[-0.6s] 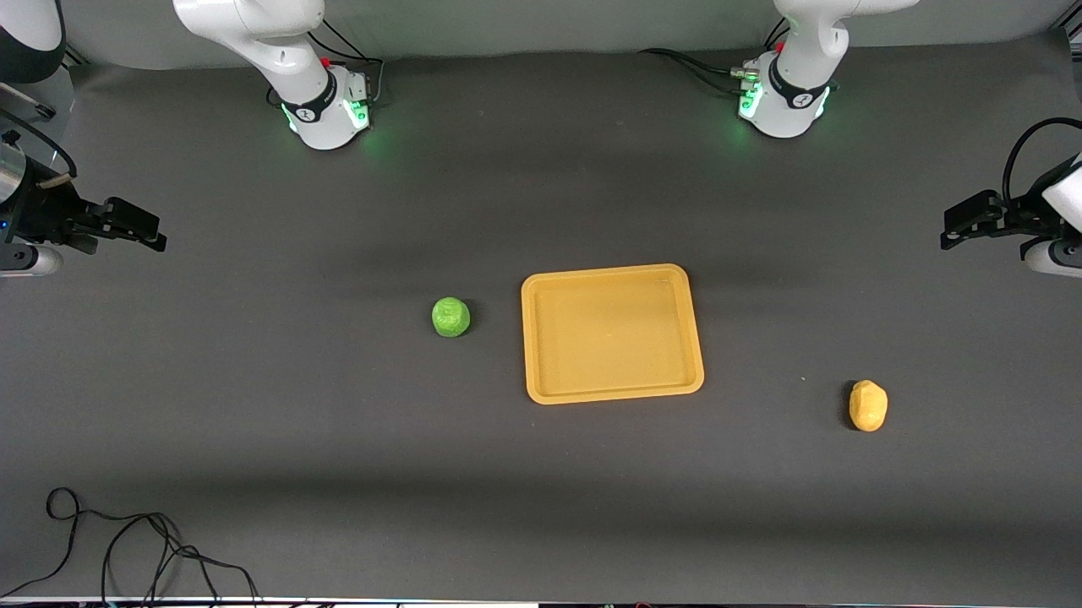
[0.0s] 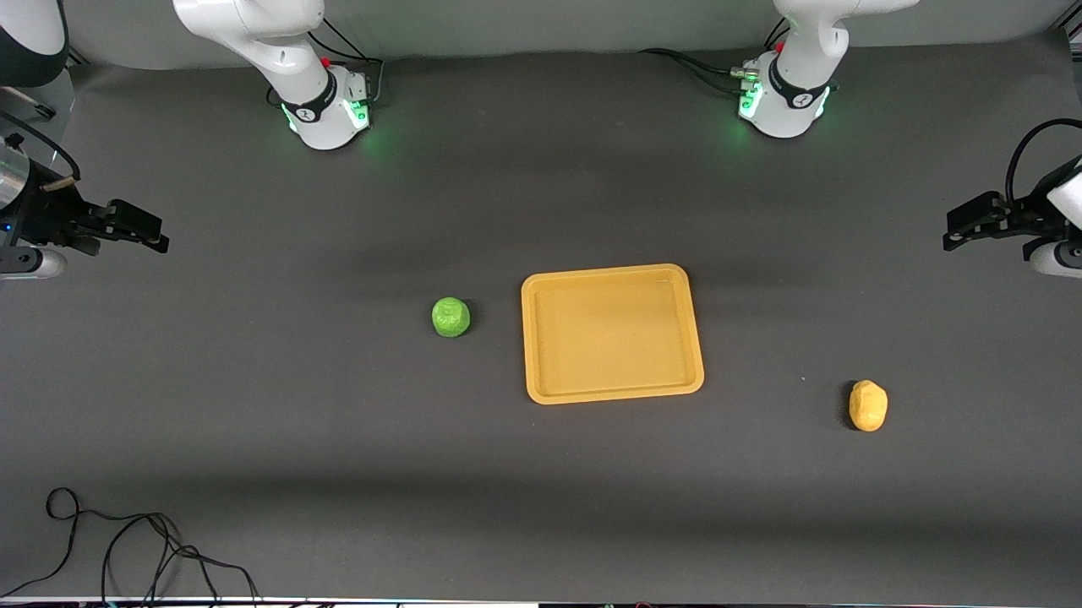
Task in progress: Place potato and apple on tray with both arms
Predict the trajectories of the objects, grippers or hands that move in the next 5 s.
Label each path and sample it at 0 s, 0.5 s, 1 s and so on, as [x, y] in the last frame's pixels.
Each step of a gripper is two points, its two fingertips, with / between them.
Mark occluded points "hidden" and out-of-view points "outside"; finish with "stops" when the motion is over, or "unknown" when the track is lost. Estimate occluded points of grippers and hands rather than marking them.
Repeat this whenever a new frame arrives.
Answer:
yellow potato: [867, 405] [867, 405] [867, 405] [867, 405] [867, 405] [864, 402] [839, 382] [729, 337] [674, 317] stops
robot's left gripper: [948, 245]/[1022, 254] [935, 260]/[1005, 265] [887, 333]/[941, 335] [871, 376]/[916, 384] [859, 392]/[898, 402] [845, 403]/[880, 413] [829, 384]/[856, 389] [710, 341]/[737, 342] [653, 316]/[678, 314] [657, 323]/[682, 320] [656, 325]/[685, 321]
robot's right gripper: [101, 249]/[164, 247] [103, 250]/[166, 247] [134, 250]/[197, 244] [297, 228]/[360, 224] [410, 219]/[469, 217] [383, 233]/[441, 236] [386, 256]/[440, 260] [404, 287]/[452, 290] [423, 312]/[468, 314] [425, 317]/[468, 319] [433, 322]/[461, 323]

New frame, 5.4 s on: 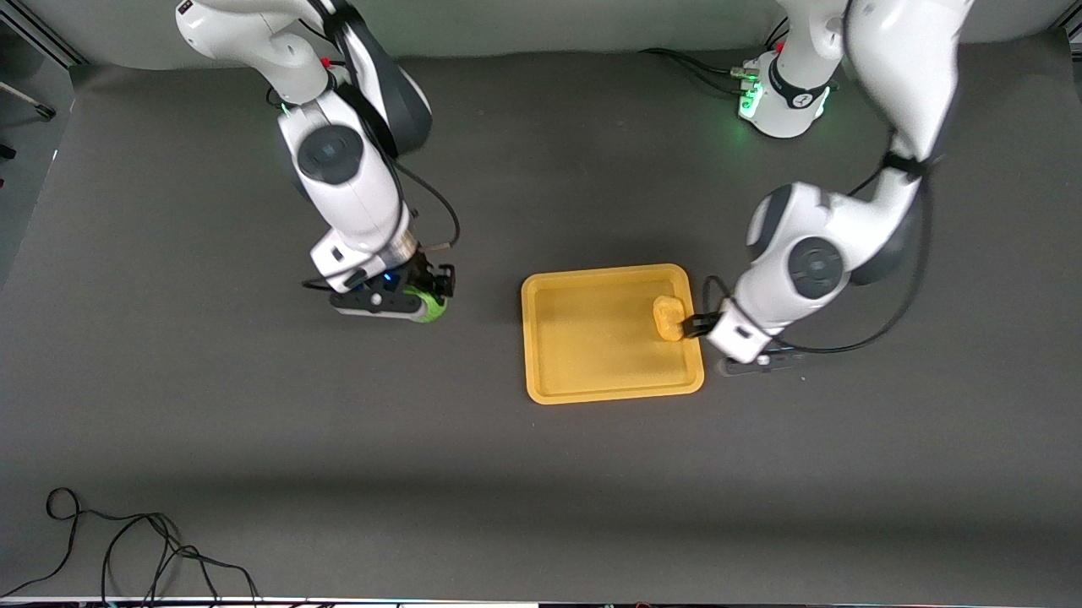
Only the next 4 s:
green apple: [426, 302] [440, 285] [507, 290] [592, 302] [603, 318] stops
robot's left gripper: [689, 334]/[736, 327] [821, 300]/[881, 302] [927, 249]/[997, 256] [934, 232]/[1007, 241] [946, 231]/[1018, 242] [940, 234]/[1011, 245] stops
robot's right gripper: [405, 299]/[440, 302] [401, 273]/[442, 274] [530, 278]/[569, 278] [594, 294]/[627, 292] [589, 322]/[618, 321] [581, 323]/[628, 321] [501, 276]/[562, 280] [278, 264]/[346, 269] [111, 253]/[178, 254]

